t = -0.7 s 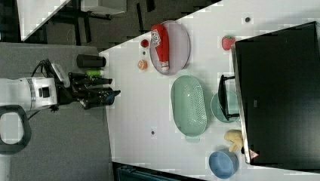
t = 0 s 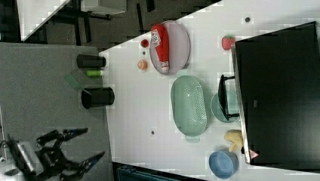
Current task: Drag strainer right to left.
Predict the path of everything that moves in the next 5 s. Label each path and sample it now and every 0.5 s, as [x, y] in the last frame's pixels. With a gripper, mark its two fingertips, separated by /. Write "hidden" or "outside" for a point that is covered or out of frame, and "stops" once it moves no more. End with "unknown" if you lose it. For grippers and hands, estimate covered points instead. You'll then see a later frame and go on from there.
green oval strainer: [189, 106] [189, 106] [189, 106] [189, 106] [188, 106] [183, 107] [174, 109] [163, 110] [154, 111] [148, 111] [143, 111]
robot gripper: [88, 130]/[105, 152] [150, 120]/[159, 142] [180, 105]/[186, 125] [183, 95]/[188, 115] [184, 98]/[187, 117] [181, 100]/[183, 119] [174, 102]/[176, 121] [160, 103]/[164, 122] [150, 103]/[155, 122] [146, 103]/[149, 120] [142, 102]/[143, 119]

